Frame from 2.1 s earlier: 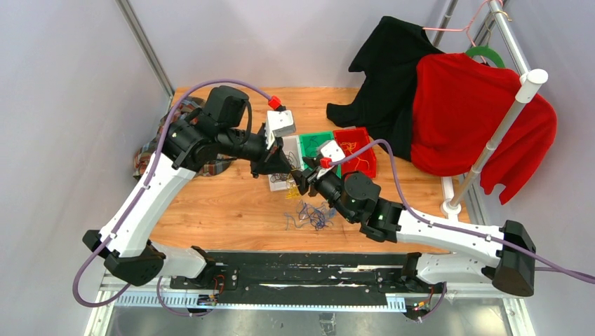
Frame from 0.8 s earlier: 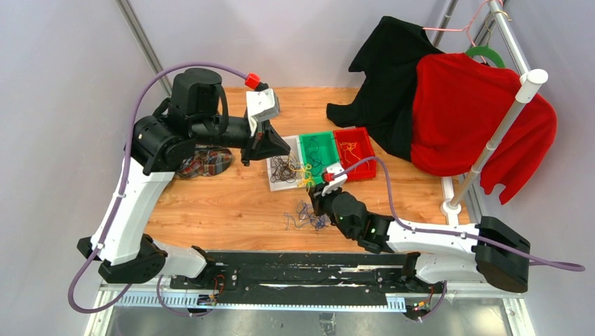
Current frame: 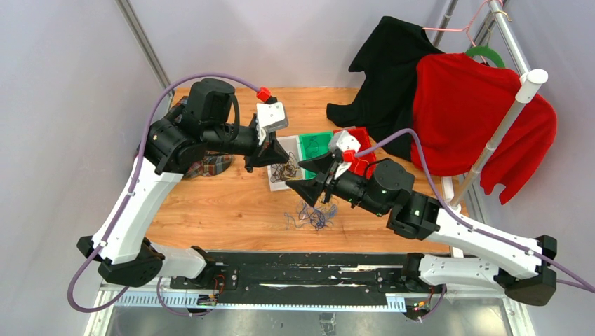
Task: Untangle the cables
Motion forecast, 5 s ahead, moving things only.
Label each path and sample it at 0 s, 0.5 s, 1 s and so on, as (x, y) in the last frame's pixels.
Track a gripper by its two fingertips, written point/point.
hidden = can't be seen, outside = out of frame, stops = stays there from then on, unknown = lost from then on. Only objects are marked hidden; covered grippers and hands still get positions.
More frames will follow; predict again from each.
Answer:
yellow cable: (292, 169) (296, 178) (301, 193) (316, 217) (315, 178) hidden (276, 61) (329, 129) (349, 150) (355, 156) (354, 156)
robot's left gripper: (289, 160)/(289, 160) (289, 161)/(290, 161) (289, 153)/(289, 153) (279, 117)/(279, 117) (262, 66)/(262, 66) (244, 14)/(244, 14) (238, 4)/(238, 4) (332, 101)/(332, 101) (358, 113)/(358, 113) (358, 136)/(358, 136) (341, 128)/(350, 151)
robot's right gripper: (286, 182)/(296, 165) (282, 173)/(293, 160) (282, 175)/(284, 172) (307, 200)/(309, 198) (327, 210)/(329, 209) (342, 209)/(346, 208) (351, 205)/(353, 204) (376, 174)/(378, 175) (388, 170)/(389, 170) (391, 163)/(392, 163) (389, 149)/(390, 149)

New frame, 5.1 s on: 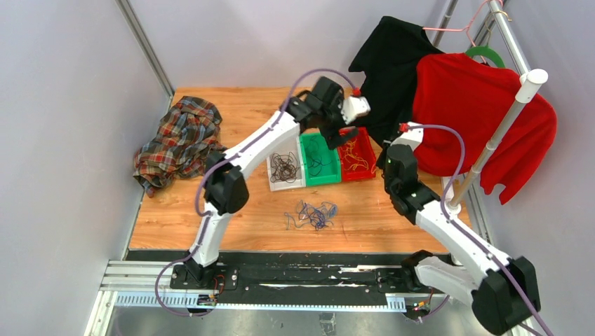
blue cable: (311, 216) (311, 216) (311, 216) (311, 216) (311, 216) (307, 214) (298, 210) (289, 206) (286, 181) (295, 141) (296, 95)
blue cable: (314, 215) (314, 215) (314, 215) (314, 215) (314, 215) (309, 214) (299, 211) (290, 208) (289, 209) (304, 217) (308, 209)
blue cable: (316, 217) (316, 217) (316, 217) (316, 217) (316, 217) (310, 216) (300, 213) (289, 211) (288, 212) (304, 221) (306, 221)
robot's left gripper: (333, 121)/(343, 144) (283, 107)/(300, 128) (273, 128)/(289, 148) (270, 168)/(281, 189) (280, 202)/(278, 227) (295, 211)/(288, 227) (287, 217)/(287, 217) (292, 185)/(292, 185) (291, 173)/(291, 173) (283, 130)/(283, 130) (277, 71)/(277, 71)
robot's right gripper: (386, 146)/(387, 146) (359, 123)/(360, 123) (343, 122)/(363, 120) (332, 154)/(352, 149) (337, 182)/(354, 179) (338, 183)/(353, 180) (336, 183)/(352, 180) (303, 190)/(319, 177) (276, 181)/(286, 169) (287, 198)/(293, 193) (305, 210)/(311, 206)

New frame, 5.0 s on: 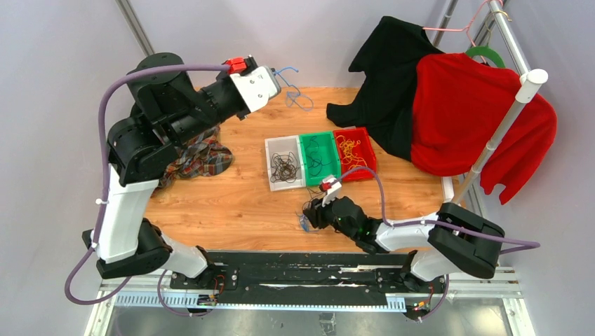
blue cable: (294, 90) (313, 140) (318, 159) stops
blue cable: (308, 210) (310, 207) (311, 206) (310, 207) (309, 208) (309, 210) (309, 215) (309, 215) (308, 204) (304, 200) (311, 179)
robot's left gripper: (275, 72)/(275, 72) (309, 112)/(309, 112) (325, 126)/(325, 127) (323, 147)/(323, 147) (314, 144)/(320, 162) (291, 125)/(303, 151) (278, 143)/(290, 169) (280, 144)/(292, 170) (289, 159)/(293, 186) (300, 178)/(299, 193) (303, 178)/(303, 178)
robot's right gripper: (303, 210)/(310, 206) (327, 192)/(337, 190) (347, 187)/(358, 187) (350, 184)/(361, 184) (348, 184)/(361, 184) (312, 196)/(330, 191) (305, 196)/(313, 194) (309, 201)/(316, 199) (302, 182)/(302, 182) (296, 184)/(296, 184) (302, 173)/(307, 169)

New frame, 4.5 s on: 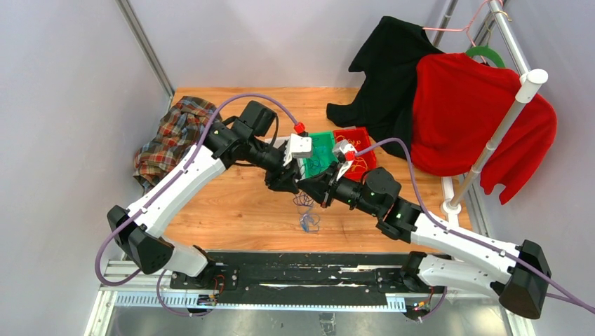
blue cable: (303, 200) (312, 177) (320, 158) stops
blue cable: (308, 221) (308, 221) (308, 221) (308, 221) hidden (308, 188) (315, 173) (318, 162) stops
robot's left gripper: (300, 179)/(300, 192) (304, 175)/(304, 176) (322, 143)/(322, 143) (306, 136)/(318, 157) (255, 107)/(276, 124) (236, 116)/(258, 130) (221, 130)/(245, 142) (209, 153)/(233, 161) (216, 174)/(239, 180) (213, 168)/(237, 172) (211, 160)/(236, 164)
robot's right gripper: (296, 184)/(296, 183) (305, 171)/(311, 166) (334, 161)/(352, 157) (324, 177)/(345, 171) (297, 228)/(310, 216) (307, 185)/(307, 185) (312, 151)/(322, 146) (340, 146)/(362, 141) (408, 171)/(430, 178) (407, 172)/(428, 177) (395, 169)/(417, 171)

